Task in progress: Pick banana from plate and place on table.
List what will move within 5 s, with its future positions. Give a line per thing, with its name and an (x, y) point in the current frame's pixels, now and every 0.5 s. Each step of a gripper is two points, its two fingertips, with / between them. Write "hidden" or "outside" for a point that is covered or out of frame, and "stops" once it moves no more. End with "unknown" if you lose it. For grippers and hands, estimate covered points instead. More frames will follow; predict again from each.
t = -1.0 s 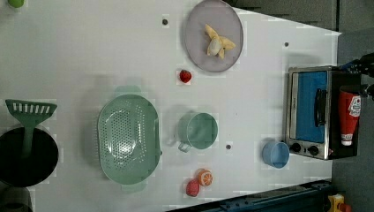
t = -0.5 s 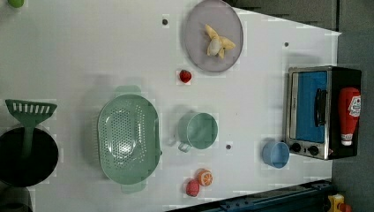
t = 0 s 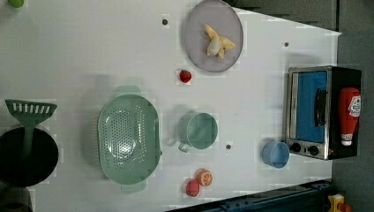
peeled toy banana: (218, 43) (218, 43) (218, 43) (218, 43) (217, 44) (214, 43) (215, 42) (226, 43) (287, 48) (361, 68) (304, 97)
black two-finger gripper: outside (296, 54)/(311, 80) (270, 45)/(283, 71) (243, 35)/(254, 61) (213, 43)/(224, 66) (207, 40)/(215, 56) (209, 38)/(214, 47) (221, 39)/(225, 49) (281, 45)/(287, 58) (360, 66)/(369, 81) (301, 94)/(307, 107)

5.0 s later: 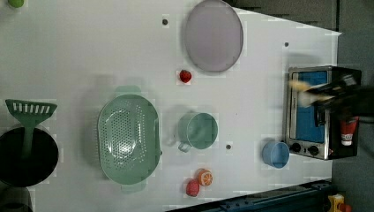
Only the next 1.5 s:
peeled toy banana: (308, 94) (258, 126) (247, 111) (237, 107)
black two-finger gripper: (305, 91)/(311, 104) (252, 124)/(259, 134) (250, 106)/(259, 125) (260, 97)/(270, 121)

